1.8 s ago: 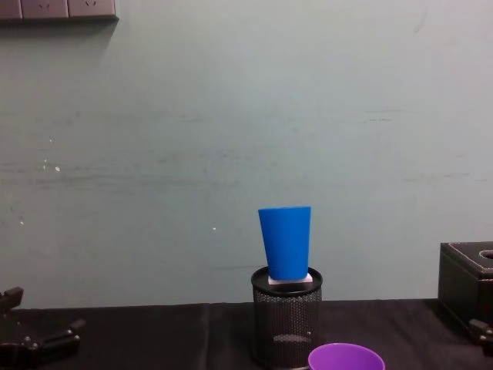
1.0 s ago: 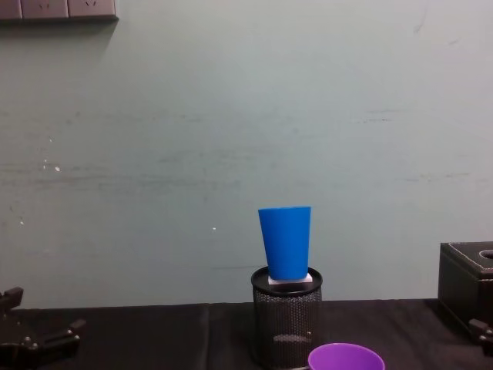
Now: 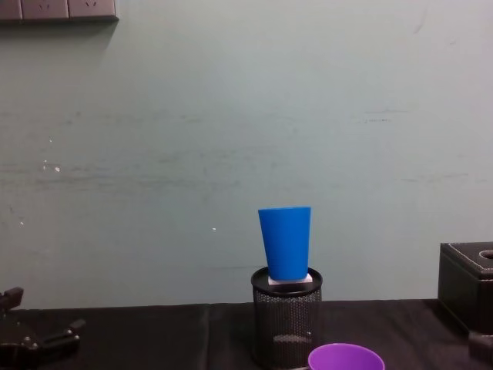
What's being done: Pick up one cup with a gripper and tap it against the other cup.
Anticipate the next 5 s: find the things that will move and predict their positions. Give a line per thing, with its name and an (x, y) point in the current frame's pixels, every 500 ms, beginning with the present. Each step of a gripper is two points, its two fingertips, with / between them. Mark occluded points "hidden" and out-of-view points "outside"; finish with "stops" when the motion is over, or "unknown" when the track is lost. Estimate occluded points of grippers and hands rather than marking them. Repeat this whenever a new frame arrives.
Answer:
purple cup: (344, 368) (344, 368) (344, 368) (344, 368) (344, 368) (342, 368) (342, 360) (344, 311) (334, 275) stops
robot's right gripper: (471, 345)/outside outside outside/(397, 368) outside/(365, 362) outside/(350, 353) outside/(347, 356) outside/(347, 342) (301, 280)/(340, 259) (289, 249)/(329, 233) stops

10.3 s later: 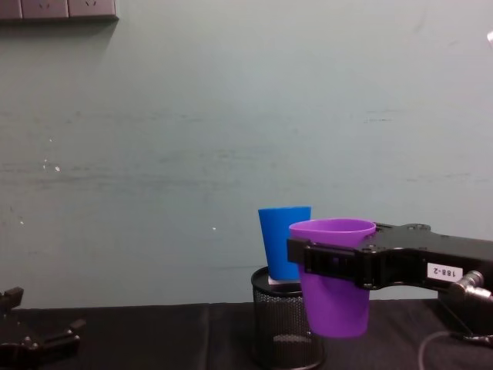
purple cup: (334, 276) (325, 254) (303, 245) (300, 243) (297, 234) (297, 224) (296, 223) (297, 217) (295, 211) stops
blue cup: (286, 242) (286, 242) (286, 242) (286, 242) (285, 237) (284, 235) (283, 234) (284, 232) (279, 231) (260, 236) (263, 235)
black mesh pen holder: (287, 319) (287, 319) (287, 319) (287, 319) (287, 315) (287, 314) (287, 313) (287, 311) (284, 311) (277, 313) (278, 313)
robot's right gripper: (290, 250)/(330, 233) (283, 226)/(323, 215) (267, 220)/(305, 214) (266, 222)/(304, 214) (266, 212)/(303, 205) (266, 204)/(303, 197) (264, 202)/(301, 195) (267, 197)/(304, 190) (264, 191)/(301, 185) stops

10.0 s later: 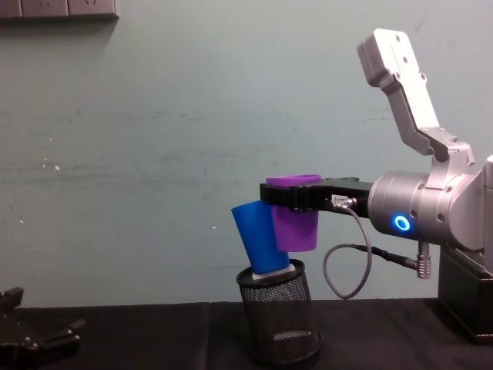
purple cup: (294, 212) (294, 212) (294, 212) (294, 212) (294, 212) (299, 220) (325, 234) (346, 292) (346, 357) (344, 368) (341, 368)
blue cup: (263, 235) (263, 235) (263, 235) (263, 235) (263, 235) (268, 238) (283, 242) stops
black mesh pen holder: (278, 313) (278, 313) (278, 313) (278, 313) (278, 313) (280, 315) (286, 318) stops
robot's right gripper: (264, 192)/(300, 186) (264, 192)/(300, 186) (264, 192)/(300, 186) (264, 192)/(300, 186) (264, 192)/(300, 186) (268, 200)/(305, 193) (293, 208)/(332, 199) (308, 266)/(347, 253) (307, 337)/(347, 318) (304, 366)/(344, 345) outside/(343, 350)

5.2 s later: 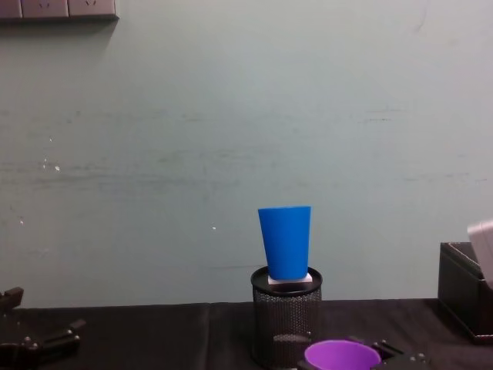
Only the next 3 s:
robot's right gripper: outside/(346, 348) (299, 357)/(353, 328) (347, 269)/(407, 258) (423, 287)/(491, 285) (425, 293)/(491, 290) stops

